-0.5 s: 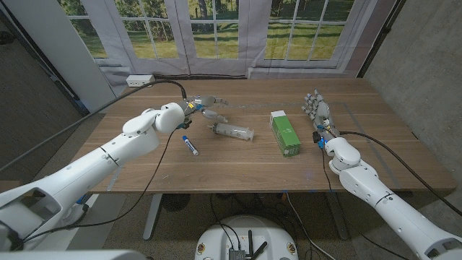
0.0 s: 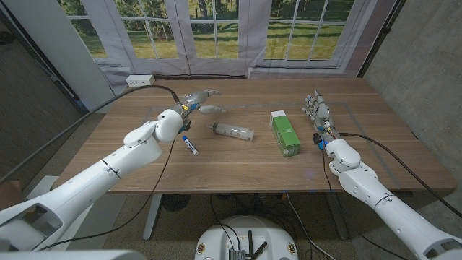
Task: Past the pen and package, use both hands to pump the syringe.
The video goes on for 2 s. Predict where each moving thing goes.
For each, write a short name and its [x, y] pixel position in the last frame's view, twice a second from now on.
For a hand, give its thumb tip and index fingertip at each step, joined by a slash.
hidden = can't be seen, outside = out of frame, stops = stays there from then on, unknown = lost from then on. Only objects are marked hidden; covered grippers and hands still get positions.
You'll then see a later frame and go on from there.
left robot hand: [225, 110]/[220, 93] [219, 104]/[212, 89] [212, 100]/[202, 88] [204, 96]/[193, 87] [200, 93]/[187, 86]

